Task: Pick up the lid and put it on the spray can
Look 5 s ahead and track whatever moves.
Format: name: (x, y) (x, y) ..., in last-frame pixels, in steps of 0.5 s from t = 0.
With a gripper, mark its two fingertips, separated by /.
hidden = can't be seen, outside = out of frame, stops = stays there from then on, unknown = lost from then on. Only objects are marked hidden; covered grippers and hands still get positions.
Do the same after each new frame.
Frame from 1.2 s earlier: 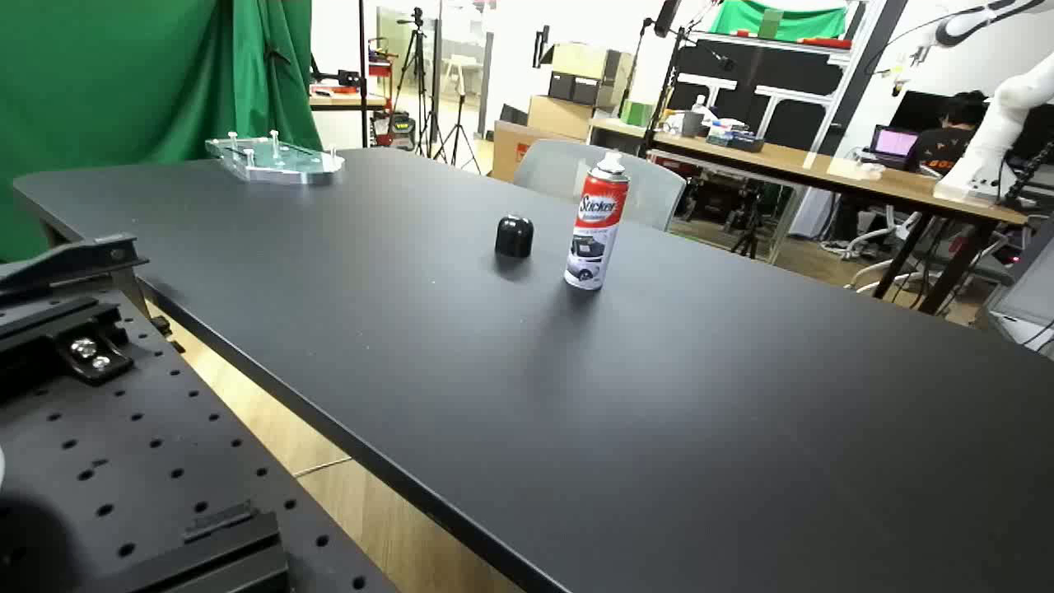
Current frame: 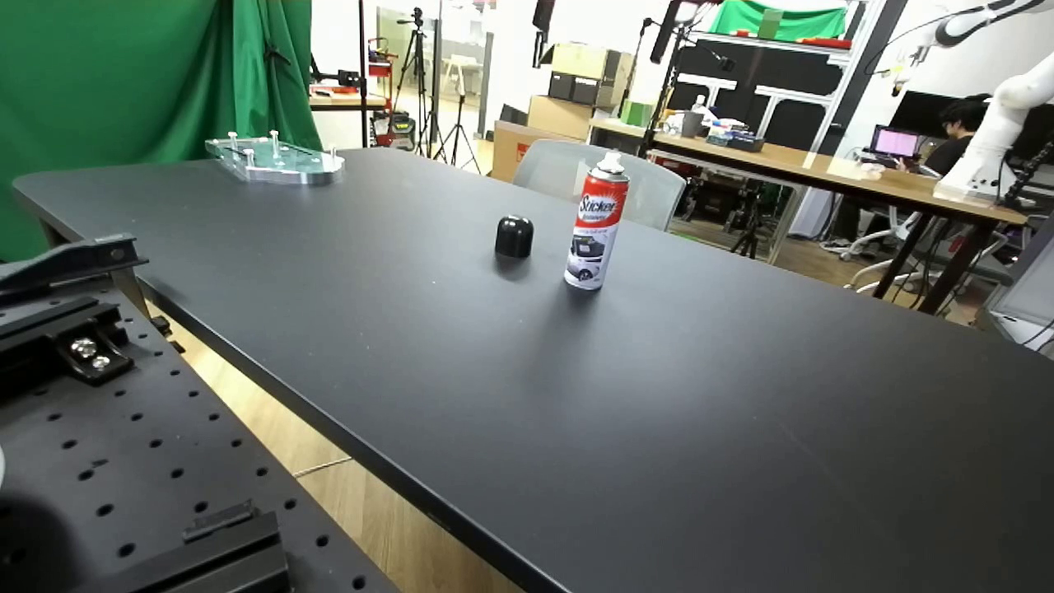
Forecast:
red and white spray can: (595, 224) (595, 224) (591, 221) (582, 215) (567, 215) (567, 218) stops
gripper: (651, 61)/(545, 32) (597, 134)/(517, 118) (587, 171)/(520, 165) (578, 166)/(515, 163) (586, 149)/(523, 147) (568, 158)/(505, 152) (552, 187)/(489, 176) (556, 197)/(492, 189) (549, 227)/(489, 224) (546, 227)/(491, 226) (514, 229)/(482, 226)

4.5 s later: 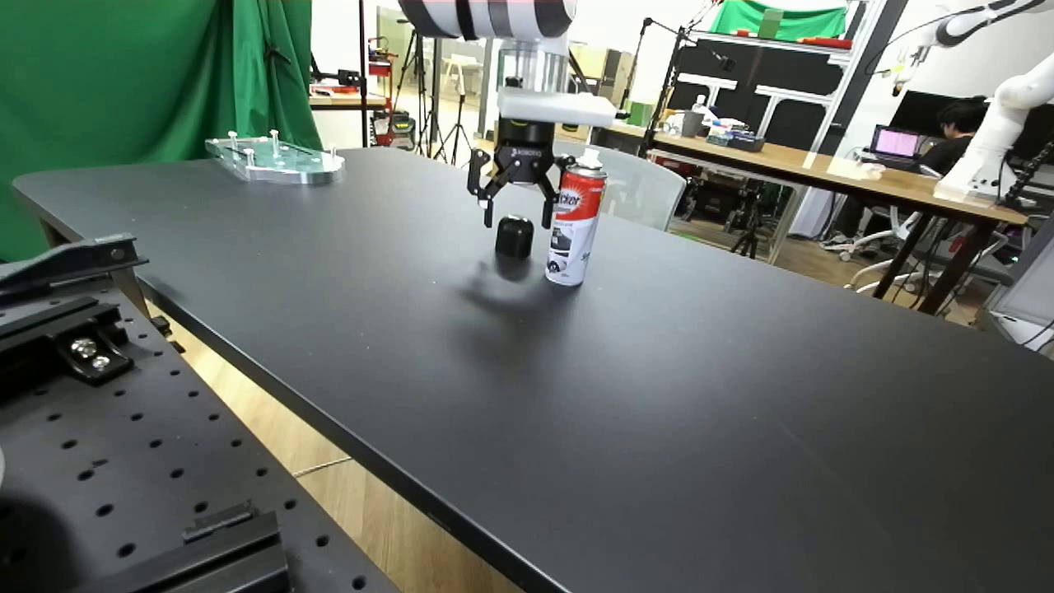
black plastic lid: (514, 237) (498, 236) (508, 200) (521, 160) (562, 81) (596, 92) (596, 120) (594, 131) (592, 142) (589, 151) (587, 150)
gripper: (544, 227)/(490, 227) (514, 229)/(482, 225) (521, 213)/(489, 210) (536, 159)/(502, 152) (578, 83)/(540, 76) (614, 96)/(575, 89) (613, 122)/(575, 116) (605, 142)/(567, 136) stops

